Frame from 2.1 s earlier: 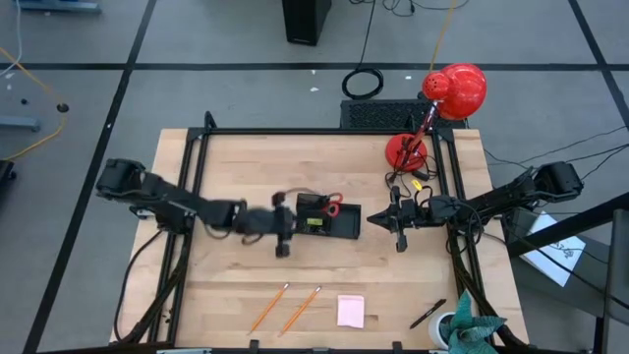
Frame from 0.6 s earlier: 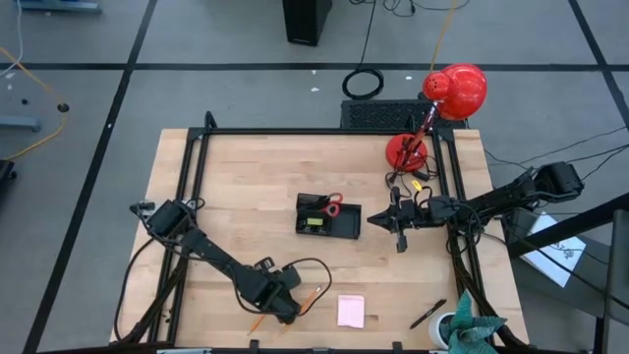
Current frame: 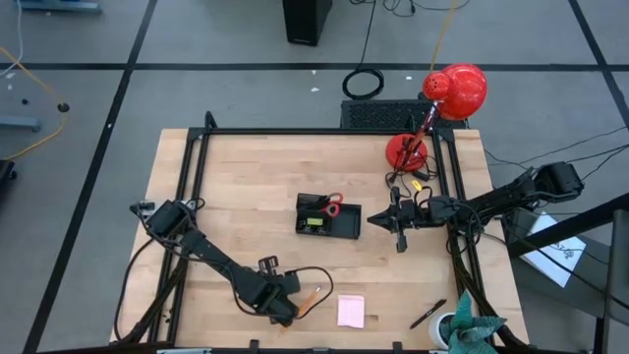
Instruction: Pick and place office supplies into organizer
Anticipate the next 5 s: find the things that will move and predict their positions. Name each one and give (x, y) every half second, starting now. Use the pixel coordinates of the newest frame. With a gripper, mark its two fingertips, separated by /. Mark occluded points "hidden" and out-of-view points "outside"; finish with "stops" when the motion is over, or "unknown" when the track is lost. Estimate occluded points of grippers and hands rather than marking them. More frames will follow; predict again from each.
robot's left gripper: (283, 285)/(283, 285) (286, 281)/(286, 284) (289, 283)/(289, 286) (288, 284)/(289, 288) (278, 283)/(280, 294) (275, 285)/(276, 294) (278, 281)/(279, 289) (279, 281)/(280, 288) (282, 282)/(283, 284) (297, 267)/(297, 268) (318, 243)/(318, 245)

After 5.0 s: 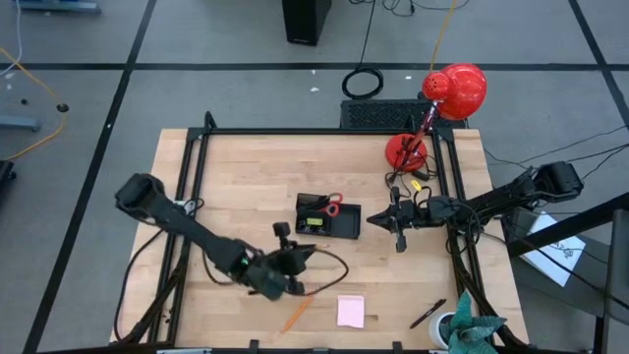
orange pencil: hidden (314, 212) (314, 206) (314, 199) stops
robot's left gripper: (316, 244)/(317, 247) (329, 214)/(329, 216) (335, 199)/(335, 201) (327, 194)/(326, 197) (324, 198)/(324, 200) (324, 193)/(324, 196) (324, 189)/(324, 199) (320, 243)/(319, 248) (316, 310)/(316, 310) (319, 312)/(319, 312) (303, 306)/(303, 307)

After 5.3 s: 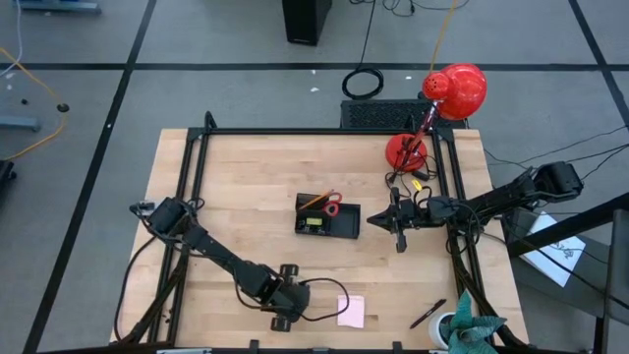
robot's left gripper: (292, 299)/(291, 300) (286, 292)/(286, 292) (280, 308)/(280, 308) (268, 318)/(268, 318) (279, 310)/(279, 311) (310, 309)/(310, 309) (269, 281)/(269, 281) (266, 288)/(266, 289) (263, 278)/(271, 285) stops

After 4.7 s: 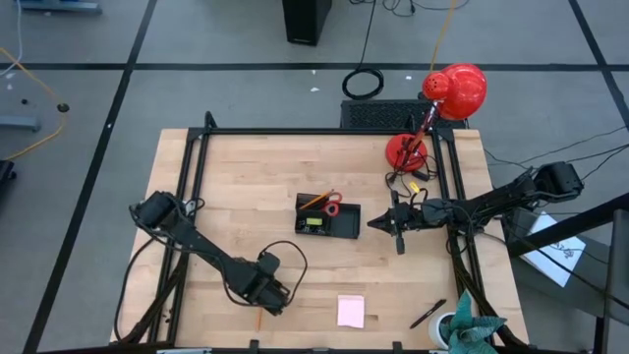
orange pencil: (262, 300) (262, 300) hidden hidden hidden (372, 269) (399, 259) (422, 249) (433, 241) stops
robot's left gripper: (260, 277)/(272, 286) (262, 276)/(268, 282) (268, 275)/(269, 276) (289, 257)/(289, 258) (312, 230)/(312, 231) (337, 200)/(337, 201) (331, 200)/(331, 200) (325, 221)/(325, 221) (300, 231)/(300, 232) stops
robot's right gripper: (367, 224)/(367, 224) (367, 224)/(367, 224) (367, 224)/(367, 224) (367, 224)/(367, 224) (367, 224)/(367, 224) (367, 224)/(367, 224) (367, 224)/(367, 224) (367, 225)/(367, 224) (368, 220)/(368, 220) (374, 217)/(374, 216) (412, 222)/(412, 222)

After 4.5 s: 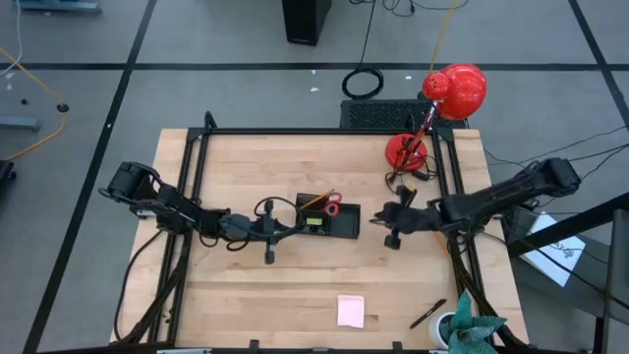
robot's left gripper: (299, 232)/(299, 233) (299, 231)/(299, 234) (299, 231)/(299, 234) (299, 234)/(299, 236) (298, 238)/(298, 240) (298, 238)/(298, 240) (299, 238)/(298, 240) (299, 238)/(299, 240) (305, 253)/(305, 255) (312, 256)/(312, 259) (324, 242)/(323, 258)
robot's right gripper: (374, 217)/(374, 216) (412, 222)/(412, 222) (423, 227)/(431, 218) (426, 223)/(433, 217) (430, 228)/(435, 224) (429, 230)/(429, 229) (403, 230)/(404, 229) (385, 238)/(386, 238) (364, 247)/(364, 246) (349, 249)/(349, 248) (336, 247)/(335, 246)

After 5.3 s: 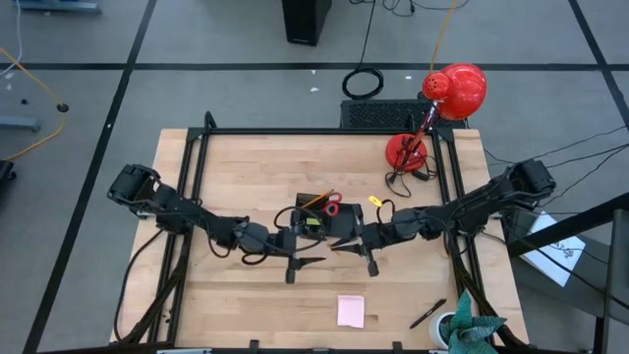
orange pencil: (331, 250) (329, 250) (328, 251) (328, 251) (328, 251) (327, 251) (327, 250) (323, 237) (315, 212) (314, 201) (319, 204)
robot's left gripper: (327, 240)/(326, 258) (328, 233)/(328, 251) (329, 233)/(328, 252) (331, 234)/(329, 253) (331, 243)/(329, 251) (330, 247)/(330, 249) (330, 247)/(330, 248) (328, 235)/(328, 237) (315, 196)/(315, 197) (319, 191)/(319, 192) (322, 195)/(323, 197)

